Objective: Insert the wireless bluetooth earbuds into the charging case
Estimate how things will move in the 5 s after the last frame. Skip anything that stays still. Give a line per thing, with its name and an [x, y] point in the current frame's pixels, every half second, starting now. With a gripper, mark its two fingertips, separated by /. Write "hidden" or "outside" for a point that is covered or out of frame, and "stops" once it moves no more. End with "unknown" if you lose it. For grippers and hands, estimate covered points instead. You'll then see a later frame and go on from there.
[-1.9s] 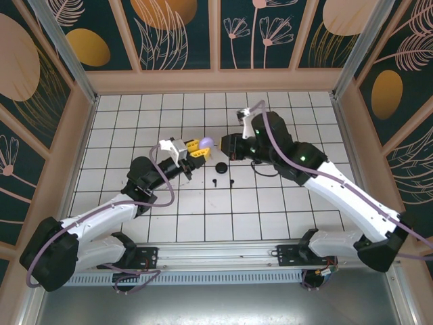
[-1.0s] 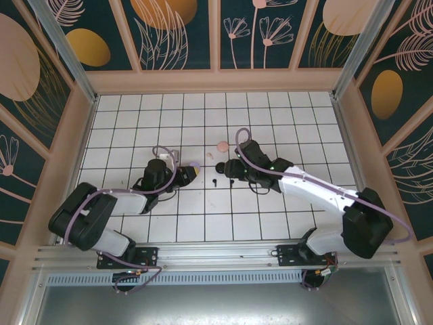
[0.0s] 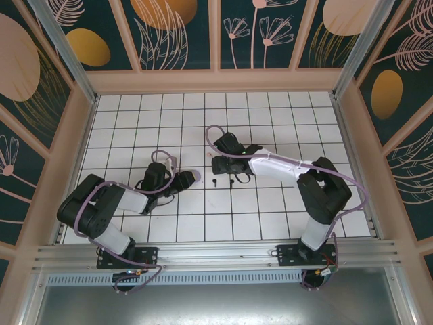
robot's left gripper: [190, 179]/[195, 176] [180, 168]/[190, 165] [160, 146]/[181, 144] [144, 137]/[169, 134] [143, 139]/[168, 135] [156, 140]/[178, 139] [179, 147]/[194, 150] [201, 146]/[211, 150] [215, 137]/[222, 141] [219, 135]/[224, 138] [221, 135]/[223, 137]
robot's right gripper: [218, 166]/[235, 164] [218, 165]/[236, 162] [215, 168]/[231, 163] [216, 170]/[230, 164] [216, 169]/[227, 165] [219, 165]/[229, 162] [225, 133]/[234, 137] [224, 128]/[230, 137] [220, 129]/[225, 138] stops

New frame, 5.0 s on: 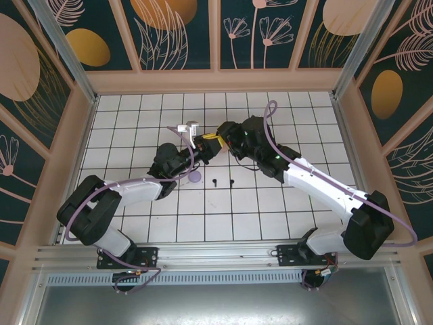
black charging case: [223, 135] [221, 136] [219, 143] [225, 152] [225, 153] [225, 153] stops
robot's left gripper: [221, 135]/[223, 137] [220, 137]/[222, 138] [216, 144]/[218, 146] [222, 153]/[223, 155] stops
robot's right gripper: [220, 129]/[225, 138] [226, 117]/[235, 132] [232, 145]/[246, 146] [227, 155]/[239, 150] [237, 147]/[249, 144] [234, 152]/[243, 148] [229, 153]/[237, 150] [235, 150]/[243, 149] [231, 155]/[237, 152] [230, 153]/[235, 151] [229, 150]/[233, 149]

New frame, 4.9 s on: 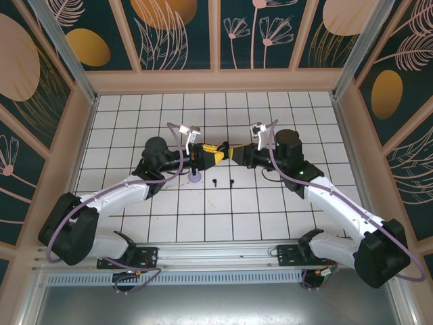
black charging case: [223, 150] [222, 148] [222, 144] [227, 138] [225, 141] [222, 143] [221, 145] [221, 145] [217, 144] [197, 121] [182, 116]
robot's left gripper: [222, 152]/[223, 154] [221, 150]/[222, 152] [218, 147]/[223, 154] [209, 127]/[219, 141] [210, 132]/[217, 146] [216, 138]/[219, 149] [218, 142]/[220, 151] [219, 147]/[220, 150] [219, 147]/[219, 149] [198, 121]/[200, 124] [176, 116]/[179, 119]
robot's right gripper: [229, 150]/[233, 149] [228, 148]/[228, 148] [231, 146]/[231, 146] [236, 139]/[236, 139] [234, 140]/[234, 140] [231, 143]/[231, 143] [229, 144]/[230, 144] [229, 145]/[229, 145] [227, 141]/[235, 136] [230, 153]/[241, 151] [218, 176]/[229, 175]

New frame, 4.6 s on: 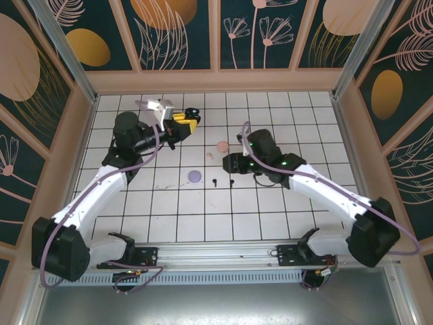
black charging case: [192, 116] [180, 116] [167, 115] [157, 115] [157, 116] [161, 119] [176, 129] [191, 139] [204, 147] stops
robot's left gripper: [192, 118]/[194, 121] [171, 119]/[175, 122] [160, 116]/[164, 118] [158, 118]/[162, 119] [159, 119]/[163, 120] [159, 120]/[163, 121] [170, 132]/[173, 135] [192, 148]/[195, 152] [204, 149]/[207, 154] stops
robot's right gripper: [225, 162]/[236, 161] [215, 177]/[226, 176] [211, 178]/[221, 177] [211, 181]/[219, 179] [213, 181]/[219, 180] [214, 180]/[217, 179] [214, 153]/[218, 152] [216, 126]/[220, 126] [206, 138]/[209, 136] [205, 139]/[208, 137] [204, 142]/[207, 140]

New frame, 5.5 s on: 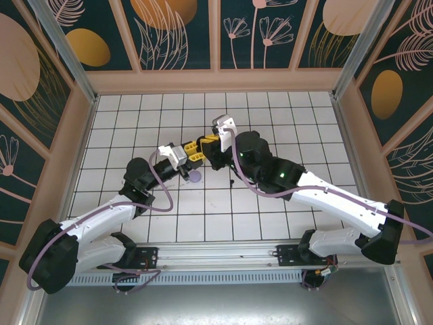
black charging case: [204, 144] [203, 143] [202, 142] [201, 141] [197, 141] [193, 142] stops
robot's left gripper: [205, 146]/[207, 151] [205, 147]/[207, 151] [204, 147]/[207, 151] [203, 142]/[205, 146] [200, 143]/[203, 147] [194, 144]/[197, 147] stops
robot's right gripper: [203, 141]/[206, 139] [202, 143]/[204, 141] [196, 148]/[204, 143] [205, 135]/[222, 130] [246, 143]/[262, 148] [239, 174]/[252, 178] [230, 175]/[240, 177] [229, 179]/[237, 181] [229, 179]/[237, 181] [229, 180]/[234, 181] [230, 179]/[232, 180]

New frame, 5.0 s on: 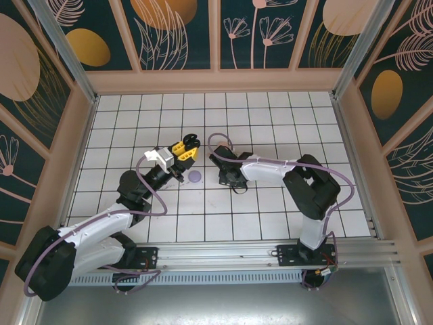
black charging case: [191, 142] [190, 142] [194, 145] [200, 144] stops
black earbud: [191, 144] [189, 144] [193, 147] [199, 146] stops
robot's left gripper: [192, 144]/[195, 148] [191, 144]/[194, 148] [195, 147]/[197, 151] [202, 146]/[205, 150] stops
robot's right gripper: [230, 179]/[232, 180] [229, 161]/[231, 161] [229, 131]/[232, 132] [215, 126]/[218, 125] [206, 134]/[208, 133] [205, 136]/[208, 135] stops

